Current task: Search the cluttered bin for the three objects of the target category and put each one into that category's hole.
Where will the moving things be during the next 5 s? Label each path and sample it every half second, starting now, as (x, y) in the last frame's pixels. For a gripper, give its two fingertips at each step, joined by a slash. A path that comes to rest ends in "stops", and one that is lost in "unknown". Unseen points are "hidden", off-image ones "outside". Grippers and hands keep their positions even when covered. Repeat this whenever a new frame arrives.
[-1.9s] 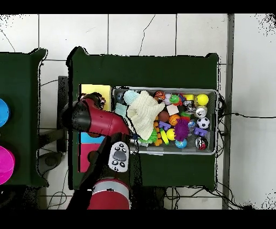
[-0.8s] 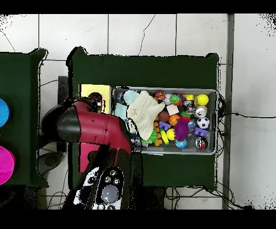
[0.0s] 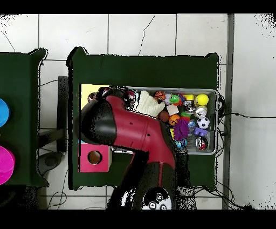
gripper: (120, 86)/(129, 88) (127, 92)/(137, 94) (127, 96)/(137, 97) (128, 94)/(138, 94) (129, 96)/(139, 96) (129, 97)/(138, 96) (129, 101)/(137, 101) (130, 108)/(138, 107) (135, 107)/(138, 107) (136, 107)/(136, 107) (136, 115)/(136, 115)

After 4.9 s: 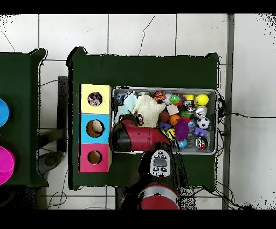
cream knitted cloth: (147, 116) (153, 119) (161, 119) (166, 119) (171, 119) (174, 120) stops
light blue cloth: (129, 109) (139, 112) (150, 112) (159, 109) (165, 109) (170, 110) stops
gripper: (135, 112)/(135, 112) (144, 118)/(144, 118) (162, 114)/(162, 114) (169, 111)/(169, 111) (174, 110)/(174, 110) (182, 112)/(182, 112) (178, 114)/(187, 114) (174, 112)/(183, 112) (157, 104)/(167, 103) (144, 100)/(153, 98) (137, 92)/(146, 90)

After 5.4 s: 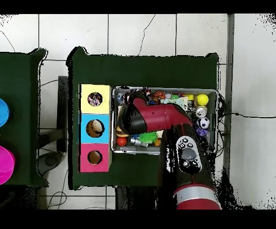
colourful polka-dot cloth: (136, 102) (136, 102) (136, 102) (135, 102) (135, 101) (132, 100) (131, 100) (133, 102) (136, 103) (139, 103) (139, 100)
gripper: (137, 88)/(145, 86) (142, 91)/(150, 89) (145, 95)/(153, 93) (143, 92)/(151, 90) (138, 87)/(147, 85) (134, 91)/(142, 89) (132, 97)/(140, 95) (140, 104)/(147, 102) (142, 104)/(148, 103) (147, 102)/(147, 102) (147, 101)/(147, 101)

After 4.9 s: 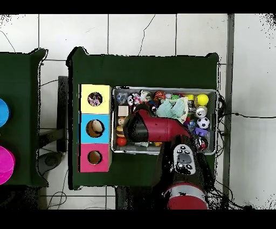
colourful polka-dot cloth: (139, 102) (135, 91) (121, 82) (100, 77) (87, 84) (90, 95) (98, 98) (101, 99) (93, 93) (90, 88) (94, 88)
gripper: (148, 101)/(148, 101) (144, 96)/(144, 96) (130, 78)/(130, 78) (110, 76)/(110, 76) (94, 84)/(94, 84) (94, 96)/(94, 96) (107, 105)/(107, 105) (112, 106)/(112, 106) (98, 99)/(98, 99) (97, 89)/(97, 89) (104, 89)/(104, 89)

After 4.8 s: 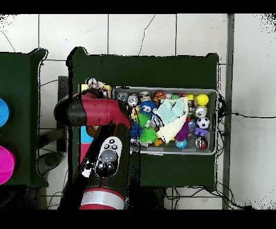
colourful polka-dot cloth: (94, 88) (94, 88) (95, 91) (98, 95) (97, 102) (95, 111) (95, 105) (95, 103) (94, 99) (90, 89) (86, 82)
gripper: (103, 89)/(103, 89) (103, 89)/(103, 89) (103, 97)/(103, 97) (104, 105)/(104, 105) (101, 114)/(101, 114) (97, 120)/(97, 120) (100, 117)/(100, 117) (105, 112)/(105, 112) (104, 110)/(104, 110) (97, 96)/(97, 96) (95, 87)/(95, 87)

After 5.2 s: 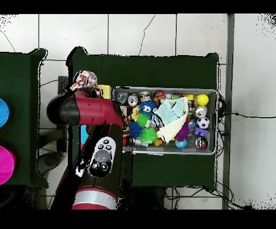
colourful polka-dot cloth: (85, 81) (87, 82) (90, 85) (100, 95) (109, 112) (112, 118) (107, 112) (100, 94) (99, 87) stops
gripper: (96, 88)/(96, 88) (97, 89)/(97, 89) (96, 91)/(96, 91) (105, 104)/(105, 104) (113, 122)/(113, 122) (114, 130)/(114, 130) (110, 121)/(110, 121) (105, 100)/(105, 100) (105, 87)/(105, 87) (104, 89)/(104, 89) (99, 89)/(99, 89)

